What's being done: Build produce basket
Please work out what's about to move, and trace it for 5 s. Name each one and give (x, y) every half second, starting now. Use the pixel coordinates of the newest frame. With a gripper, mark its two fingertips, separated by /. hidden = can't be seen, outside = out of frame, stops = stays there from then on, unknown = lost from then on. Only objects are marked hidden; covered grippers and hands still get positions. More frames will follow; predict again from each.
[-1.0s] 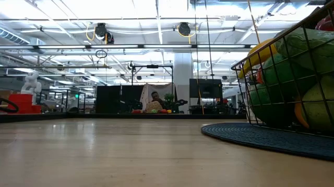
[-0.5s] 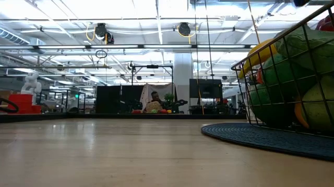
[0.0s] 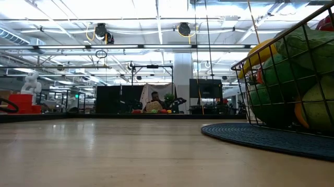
robot's left gripper: outside (175, 12)/(178, 9) (169, 16)/(171, 14) (145, 20)/(145, 19) (120, 37)/(120, 36) (103, 43)/(103, 43) (103, 43)/(102, 43) (103, 43)/(102, 42) (103, 43)/(102, 42) (98, 49)/(98, 49) (88, 34)/(88, 34)
robot's right gripper: outside outside (288, 3)/(288, 3) (288, 11)/(288, 11) (288, 20)/(288, 20) (292, 23)/(292, 23) (288, 24)/(288, 24) (272, 36)/(272, 36) (269, 46)/(269, 47) (265, 51)/(265, 51) (265, 49)/(265, 49)

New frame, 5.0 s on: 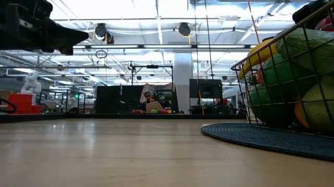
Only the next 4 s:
robot's left gripper: (88, 34)/(88, 34) (83, 50)/(83, 50) (81, 46)/(80, 46) stops

